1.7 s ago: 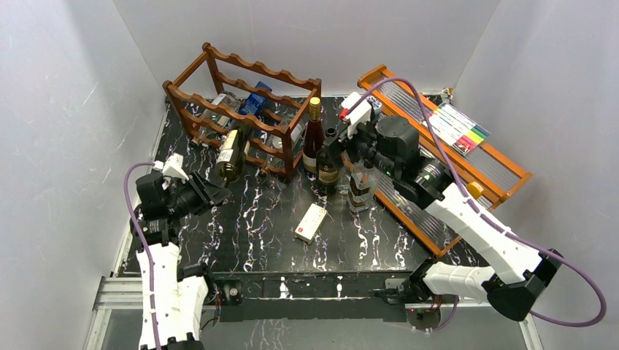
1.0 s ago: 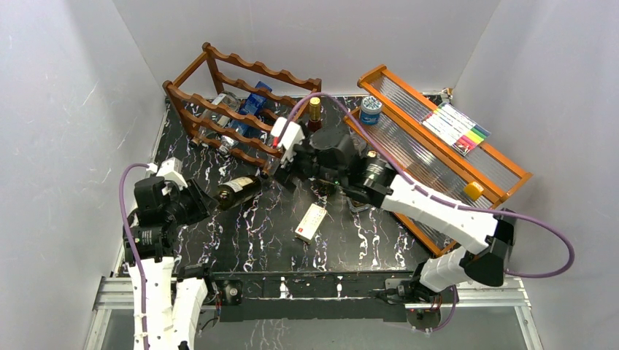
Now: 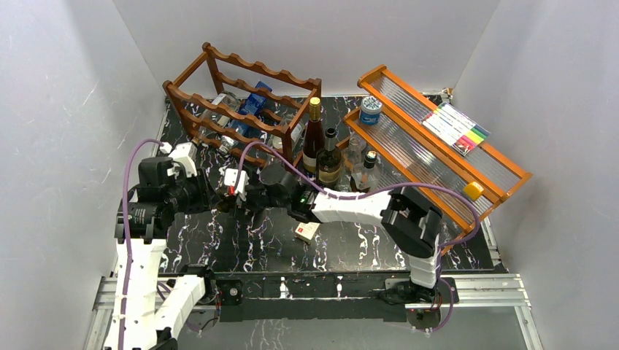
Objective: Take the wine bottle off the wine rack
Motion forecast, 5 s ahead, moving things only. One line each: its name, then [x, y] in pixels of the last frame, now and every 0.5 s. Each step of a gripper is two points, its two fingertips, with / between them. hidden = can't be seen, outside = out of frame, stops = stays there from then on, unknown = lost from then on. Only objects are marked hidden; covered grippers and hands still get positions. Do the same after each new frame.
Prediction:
dark green wine bottle: [241, 201] [245, 202] [255, 201] [282, 197] [303, 193] [313, 191] [321, 189] [324, 187] [327, 186] stops
robot's left gripper: [211, 198]/[219, 197] [207, 190]/[226, 189] [196, 177]/[227, 176] [199, 170]/[229, 167] [209, 173]/[237, 168] [219, 177]/[244, 171] [222, 179]/[246, 172] [226, 181]/[250, 174] [229, 186]/[252, 178] [215, 182]/[226, 164] [220, 176]/[222, 158]
robot's right gripper: [225, 214]/[230, 185] [221, 207]/[230, 182] [241, 205]/[255, 181] [274, 192]/[294, 174] [295, 188]/[317, 174] [305, 186]/[328, 174] [309, 187]/[332, 174] [311, 184]/[337, 171] [314, 179]/[341, 165] [322, 167]/[350, 149] [333, 169]/[361, 150]

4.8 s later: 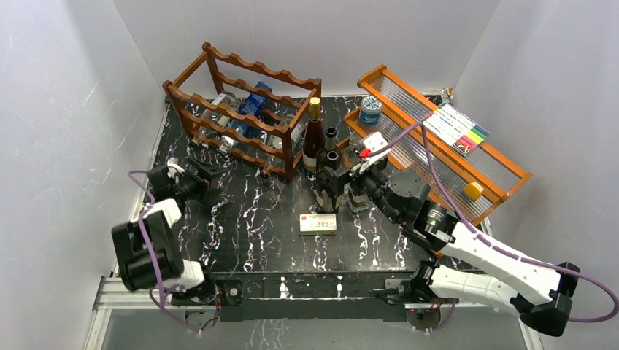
blue square bottle: [246, 114] [246, 114] [246, 114] [246, 114] [243, 117] [241, 120] [238, 123] [237, 124] [231, 131] [226, 140] [221, 149]
robot's left gripper: [222, 188]/[227, 168] [222, 172]/[223, 157] [225, 157]/[226, 145] [225, 151]/[225, 145] [223, 156]/[223, 149] [223, 156]/[222, 149] [222, 157]/[221, 150] [220, 158]/[219, 152] [220, 159]/[219, 153] [218, 165]/[216, 159] [216, 176]/[214, 170]
robot's right gripper: [325, 166]/[353, 148] [334, 170]/[362, 150] [338, 170]/[367, 151] [338, 170]/[367, 151] [338, 170]/[366, 151] [331, 173]/[359, 153] [299, 154]/[324, 131] [270, 149]/[290, 128] [278, 138]/[290, 125] [278, 132]/[290, 119] [278, 130]/[290, 116]

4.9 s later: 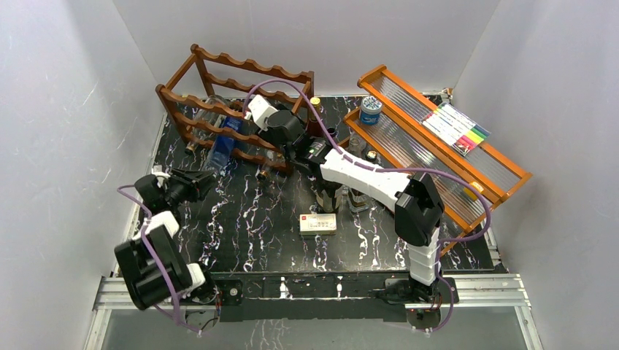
blue square bottle: [222, 147] [217, 155] [210, 164] [205, 174] [222, 175] [225, 177] [226, 182] [229, 187] [230, 190] [233, 191] [251, 192]
robot's left gripper: [214, 178]/[213, 171] [203, 187]/[206, 180] [191, 189]/[197, 182] [191, 196]/[200, 191] [198, 187]/[208, 184] [202, 187]/[212, 185] [204, 187]/[214, 186] [205, 187]/[215, 186] [204, 185]/[215, 184] [195, 176]/[226, 175] [196, 169]/[228, 167]
robot's right gripper: [277, 129]/[289, 116] [277, 127]/[289, 114] [277, 124]/[288, 111] [275, 125]/[289, 109] [270, 135]/[287, 111] [244, 158]/[260, 128] [229, 194]/[240, 165] [219, 199]/[229, 171] [215, 193]/[226, 168] [221, 192]/[234, 169] [234, 191]/[249, 171]

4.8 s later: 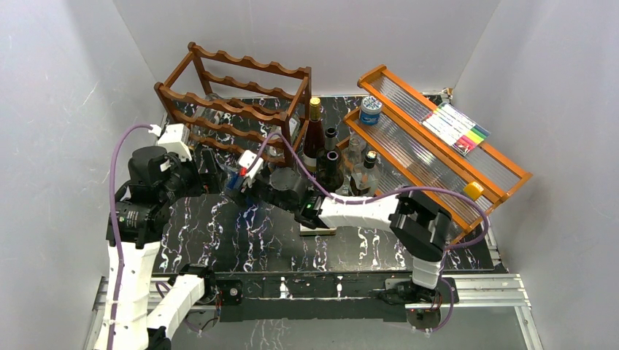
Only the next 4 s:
blue square bottle: [242, 191] [264, 192] [279, 183] [290, 182] [297, 182] stops
robot's left gripper: [194, 175]/[225, 173] [194, 169]/[226, 167] [196, 172]/[228, 169] [200, 171]/[231, 168] [204, 172]/[234, 167] [206, 170]/[235, 165] [217, 135]/[244, 131] [192, 59]/[227, 65] [168, 68]/[207, 73]
robot's right gripper: [225, 191]/[240, 169] [244, 185]/[261, 167] [270, 171]/[286, 158] [283, 172]/[300, 159] [287, 172]/[304, 160] [284, 170]/[307, 151] [296, 140]/[325, 119] [400, 99]/[441, 97] [430, 95]/[476, 95]

